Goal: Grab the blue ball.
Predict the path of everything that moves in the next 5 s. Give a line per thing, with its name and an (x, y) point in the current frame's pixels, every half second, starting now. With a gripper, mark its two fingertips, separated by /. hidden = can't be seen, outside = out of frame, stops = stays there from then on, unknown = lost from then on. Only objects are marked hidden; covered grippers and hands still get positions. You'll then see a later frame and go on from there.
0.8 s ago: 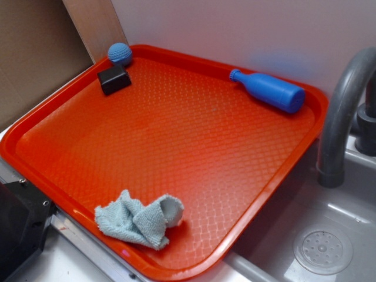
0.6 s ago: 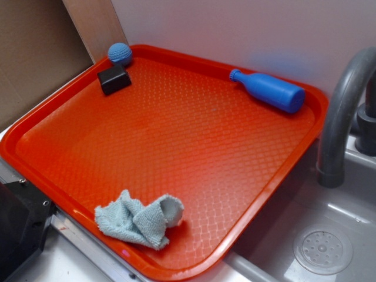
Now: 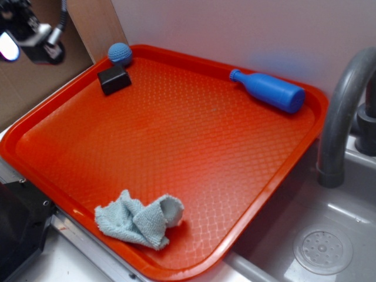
blue dimpled ball: (120, 55) (120, 55) (120, 55) (120, 55) (120, 55) (120, 55) (120, 55) (120, 55) (120, 55) (114, 50) (85, 32)
robot's right gripper: (21, 54)/(55, 55) (34, 65)/(65, 64) (51, 66)/(85, 64) (109, 58)/(142, 53) (114, 50)/(146, 46) (107, 49)/(138, 45) (99, 51)/(131, 48) (104, 55)/(129, 54) (107, 55)/(121, 54) (110, 55)/(120, 55) (80, 25)/(91, 26)

